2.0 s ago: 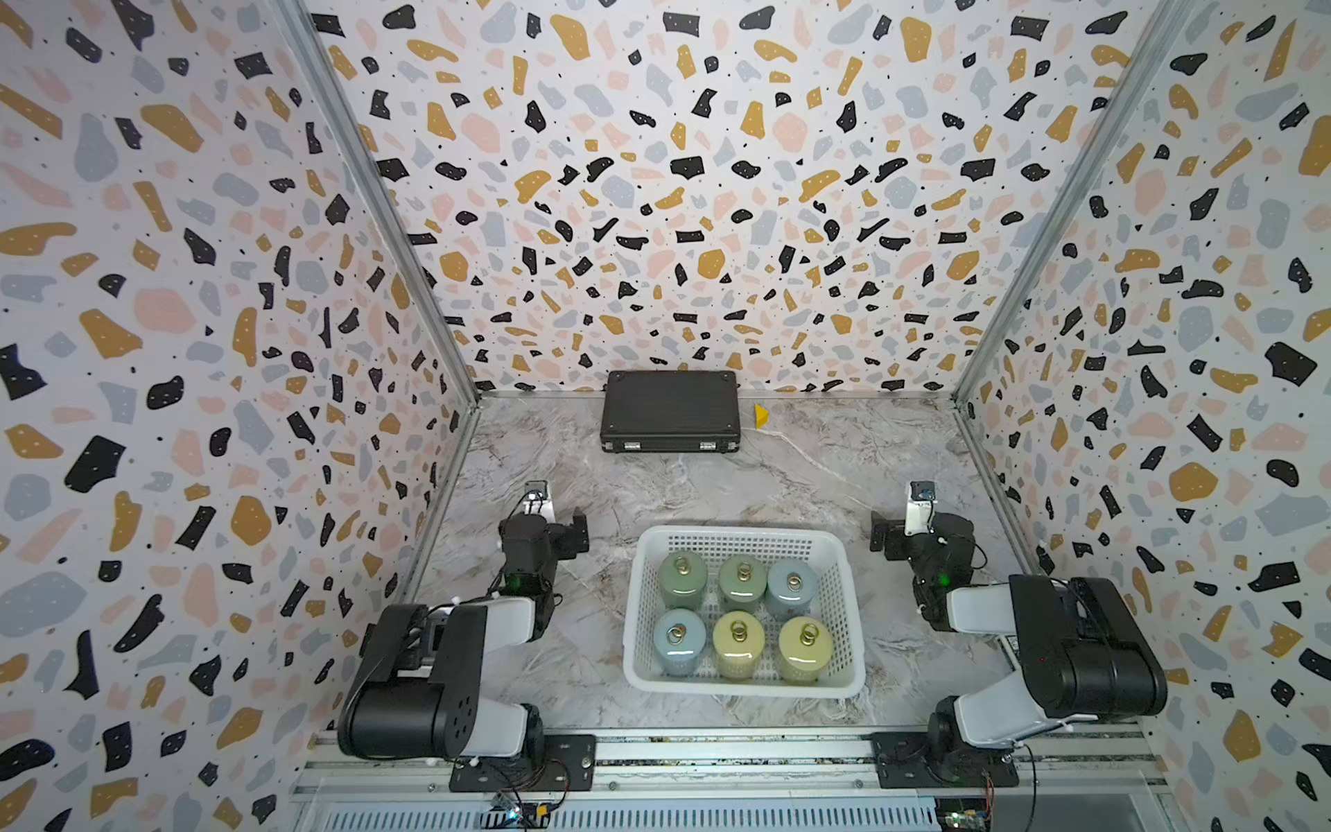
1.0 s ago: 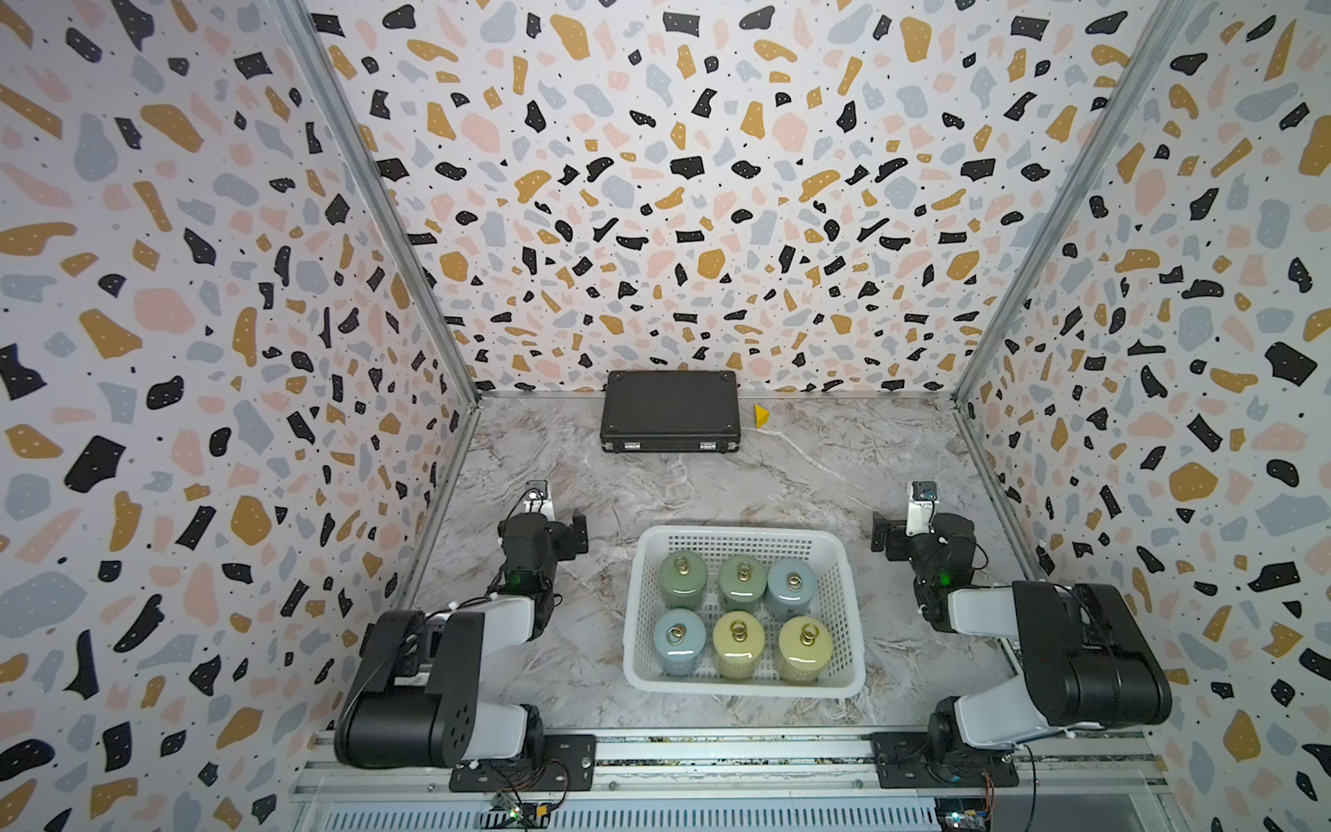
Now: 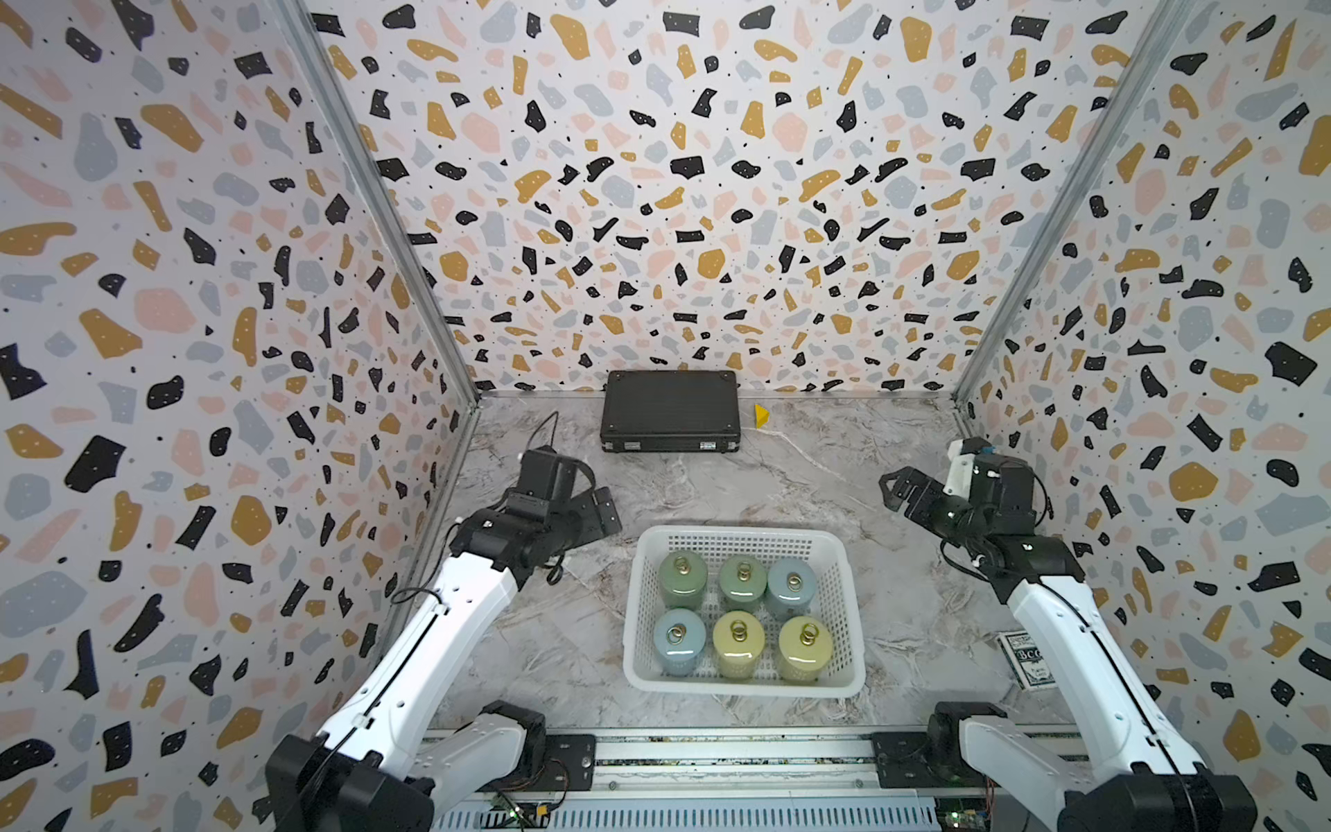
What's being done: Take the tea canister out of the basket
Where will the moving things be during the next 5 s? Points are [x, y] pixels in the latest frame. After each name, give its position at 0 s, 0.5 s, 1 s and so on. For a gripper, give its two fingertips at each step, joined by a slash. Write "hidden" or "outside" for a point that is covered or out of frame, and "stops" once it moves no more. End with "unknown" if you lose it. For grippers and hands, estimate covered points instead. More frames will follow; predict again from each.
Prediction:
green tea canister: [682, 578] [682, 578] [682, 578] [682, 578] [682, 578] [682, 578] [682, 578] [679, 578] [674, 550] [671, 484] [647, 472]
robot's left gripper: [560, 529]/[612, 508] [627, 569]/[677, 572] [658, 575]/[703, 591] [664, 572]/[707, 591] [670, 569]/[712, 586] [669, 569]/[712, 587] [669, 570]/[711, 588] [664, 573]/[703, 589] [658, 534]/[701, 548] [651, 464]/[693, 469] [630, 463]/[669, 464]
robot's right gripper: [881, 480]/[924, 504] [832, 527]/[876, 535] [788, 566]/[834, 558] [781, 571]/[828, 560] [777, 578]/[824, 565] [774, 582]/[820, 567] [773, 583]/[819, 569] [772, 583]/[818, 569] [769, 580]/[815, 566] [760, 563]/[807, 550] [754, 550]/[803, 538]

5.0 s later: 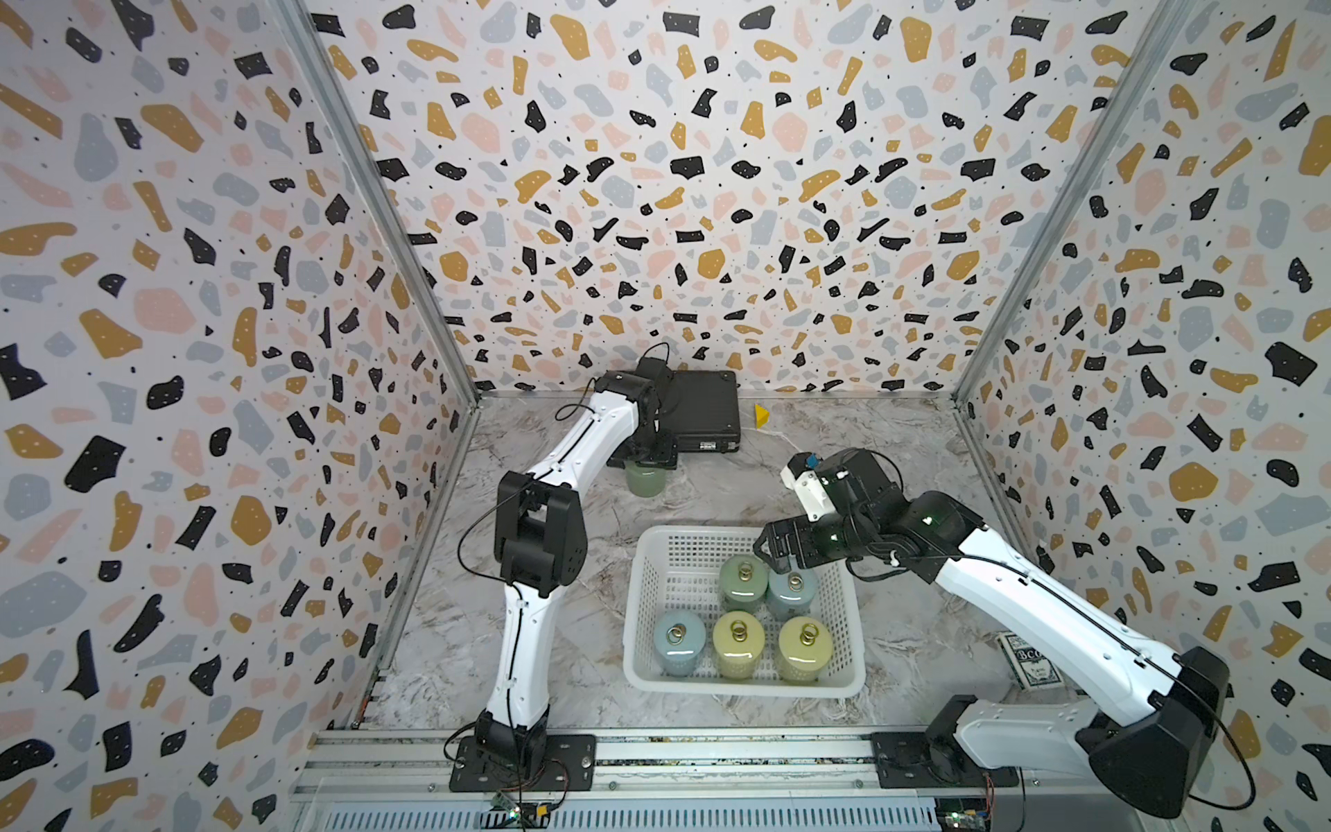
green tea canister: [742, 582] [742, 582] [742, 582] [742, 582] [742, 582] [742, 582] [742, 582] [741, 583] [738, 583] [738, 580] [723, 531]
robot's left gripper: [630, 463]/[669, 464] [641, 467]/[678, 468] [645, 460]/[681, 461] [639, 447]/[685, 446] [629, 474]/[680, 470] [635, 546]/[683, 545] [626, 569]/[674, 567] [622, 575]/[670, 574] [619, 582]/[667, 580] [616, 580]/[665, 579] [601, 569]/[652, 566]
robot's right gripper: [754, 550]/[803, 538] [752, 549]/[801, 537] [751, 548]/[800, 536] [751, 544]/[800, 532] [749, 541]/[799, 528] [735, 570]/[785, 554] [725, 582]/[774, 563] [715, 600]/[763, 575] [713, 604]/[756, 580] [719, 598]/[759, 575] [701, 539]/[743, 515]

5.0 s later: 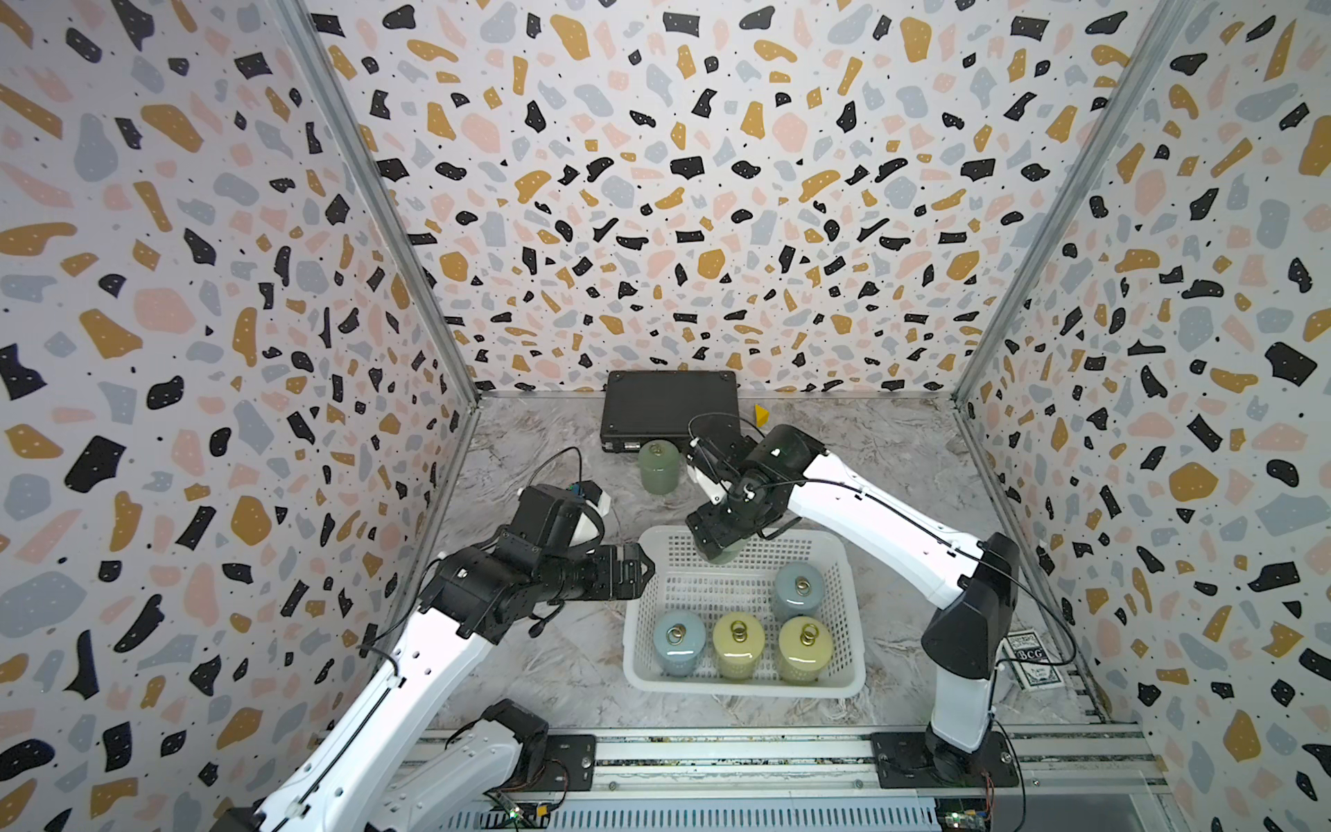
green tea canister: [724, 535] [720, 488] [716, 476] [713, 468] stops
robot's left gripper: [602, 569]/[653, 566] [591, 557]/[643, 551] [593, 547]/[645, 540] [589, 542]/[642, 535] [588, 542]/[641, 534] [587, 542]/[641, 534] [587, 542]/[641, 534] [593, 540]/[646, 533] [618, 549]/[668, 547] [660, 567]/[708, 575] [666, 574]/[715, 584]
robot's right gripper: [702, 544]/[744, 520] [699, 492]/[740, 473] [699, 474]/[739, 459] [695, 474]/[732, 463] [689, 470]/[726, 461] [684, 469]/[723, 459] [680, 469]/[724, 459] [688, 447]/[734, 437] [744, 485]/[798, 475] [779, 571]/[835, 562] [781, 604]/[837, 595]

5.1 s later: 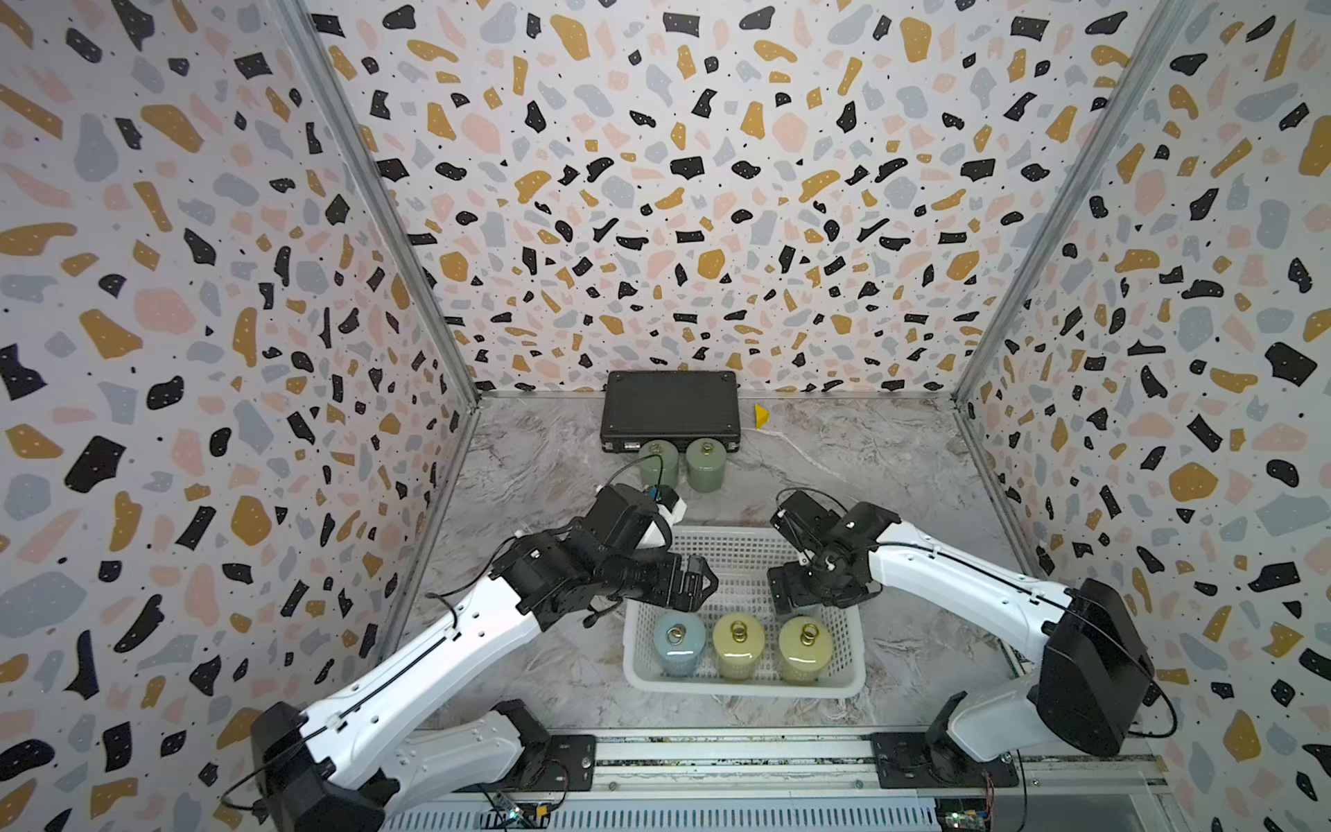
light blue tea canister: [799, 591] [799, 591] [799, 591] [796, 568] [784, 515] [768, 476] [762, 467] stops
robot's left gripper: [668, 573]/[717, 583] [666, 570]/[716, 580] [664, 569]/[714, 578] [653, 561]/[706, 567] [629, 547]/[685, 548] [608, 540]/[667, 538] [613, 527]/[672, 526] [618, 521]/[677, 520] stops
robot's right gripper: [778, 602]/[834, 594] [770, 592]/[822, 586] [774, 598]/[819, 591] [775, 578]/[822, 567] [756, 512]/[802, 499] [748, 476]/[790, 465] [742, 465]/[781, 457] [736, 467]/[773, 460] [735, 463]/[773, 457] stops

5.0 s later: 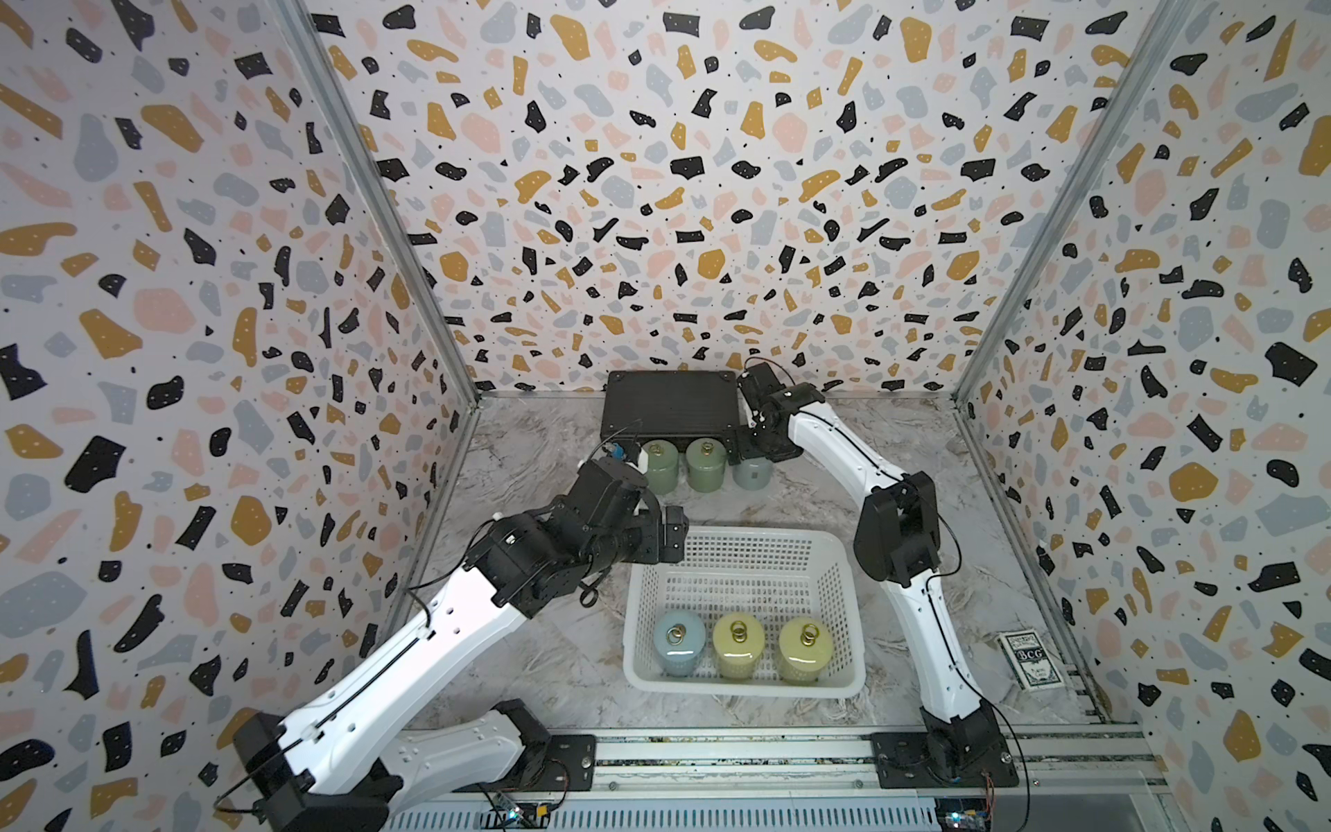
light blue tea canister: [678, 641] [678, 641] [678, 641] [678, 641] [678, 641] hidden hidden hidden hidden hidden [671, 547]
robot's left gripper: [628, 521]/[686, 522] [636, 544]/[691, 551] [643, 596]/[693, 605] [651, 631]/[696, 644] [659, 635]/[702, 653] [669, 627]/[712, 648] [667, 616]/[715, 639] [671, 613]/[716, 636] [665, 618]/[706, 639] [667, 596]/[710, 615] [653, 529]/[698, 541]
robot's right gripper: [732, 455]/[777, 449] [758, 447]/[809, 441] [771, 528]/[820, 515] [771, 583]/[817, 563] [772, 583]/[819, 564] [769, 583]/[816, 564] stops

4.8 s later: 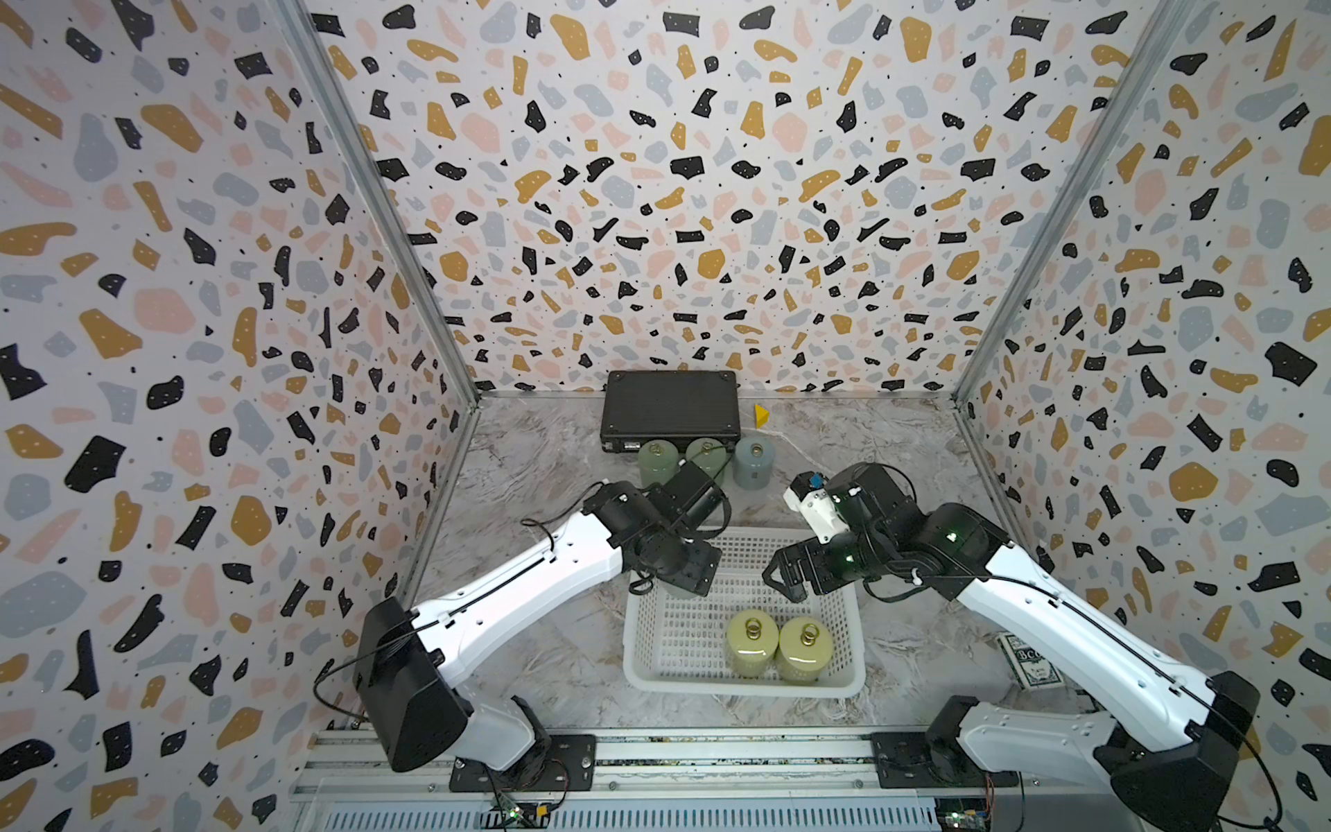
light blue tea canister: [682, 568] [654, 515] [625, 482] [608, 468] stops
robot's left gripper: [664, 558]/[708, 573] [632, 500]/[677, 507] [600, 473]/[641, 472] [588, 461]/[626, 457] [596, 467]/[633, 463] [595, 467]/[635, 462] [590, 458]/[635, 453] [583, 465]/[633, 457] [637, 533]/[687, 536] [654, 583]/[702, 590] [656, 587]/[705, 594]
robot's right gripper: [764, 578]/[811, 560] [758, 565]/[805, 547] [742, 554]/[788, 536] [737, 549]/[783, 531] [735, 548]/[781, 530] [735, 546]/[781, 528] [741, 547]/[788, 529] [763, 559]/[813, 542] [789, 610]/[842, 593] [793, 644]/[846, 627] [783, 664]/[836, 643]

